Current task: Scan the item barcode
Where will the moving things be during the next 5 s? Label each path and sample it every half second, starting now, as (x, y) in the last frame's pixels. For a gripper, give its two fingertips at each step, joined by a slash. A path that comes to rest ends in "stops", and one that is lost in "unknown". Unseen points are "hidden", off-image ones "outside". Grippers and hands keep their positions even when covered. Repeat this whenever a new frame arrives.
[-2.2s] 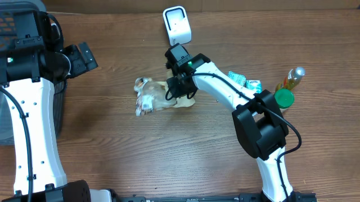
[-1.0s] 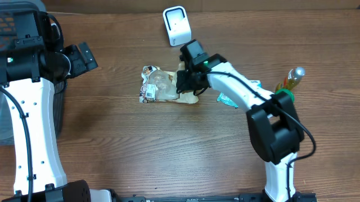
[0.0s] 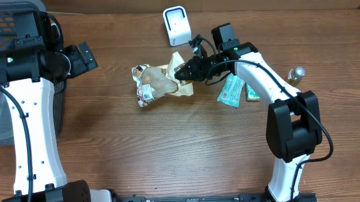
tan and clear snack pouch: (164, 80) (165, 31) (167, 1) (169, 2) (171, 5) (173, 10) (175, 14) (175, 17) (173, 4) (172, 9) (180, 64)
robot's right gripper: (177, 76)/(177, 76) (170, 24)/(170, 24) outside (183, 6)/(183, 6) (184, 18)/(184, 18) (187, 28)/(187, 28) (188, 32)/(188, 31) (188, 34)/(188, 34) (189, 24)/(189, 24) (185, 27)/(185, 27) (190, 80)/(190, 80)

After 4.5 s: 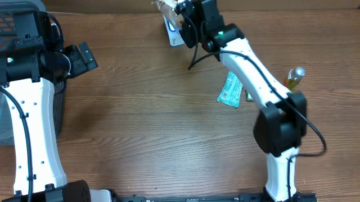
tan and clear snack pouch: (172, 9) (180, 64) (185, 93) (182, 100) (184, 106) stops
robot's right gripper: (185, 27)/(185, 27) (190, 80)/(190, 80) (193, 89)/(193, 89) (188, 94)/(188, 94) (180, 91)/(205, 86) (179, 69)/(205, 66) stops

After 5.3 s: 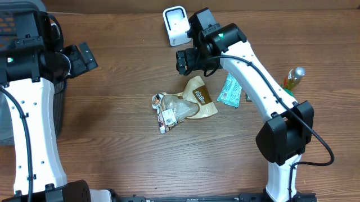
robot's right gripper: (179, 68)/(205, 65) (179, 68)/(205, 65) (179, 68)/(205, 65) (179, 68)/(205, 65) (179, 68)/(205, 65) (179, 68)/(205, 65) (179, 68)/(205, 65) (187, 54)/(218, 50) (270, 96)/(309, 93) (269, 116)/(300, 113) (248, 117)/(276, 105)

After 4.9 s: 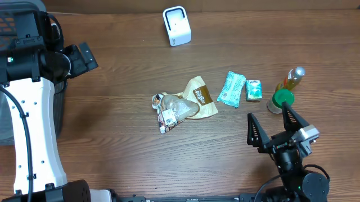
robot's left gripper: (62, 75)/(92, 60) (62, 75)/(92, 60) (62, 75)/(92, 60) (62, 75)/(92, 60) (62, 75)/(92, 60) (62, 75)/(92, 60) (62, 75)/(92, 60) (62, 75)/(92, 60) (62, 75)/(92, 60) (60, 74)/(92, 59) (36, 122)/(77, 106)
robot's right gripper: (251, 114)/(279, 103) (239, 119)/(264, 109) (238, 121)/(263, 113) stops

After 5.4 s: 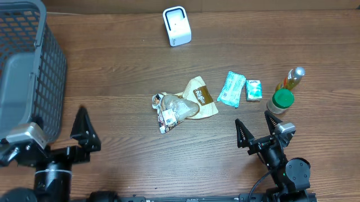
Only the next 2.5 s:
robot's left gripper: (41, 111)/(82, 102) (39, 112)/(85, 112) (66, 113)/(102, 109) (91, 120)/(120, 117) stops

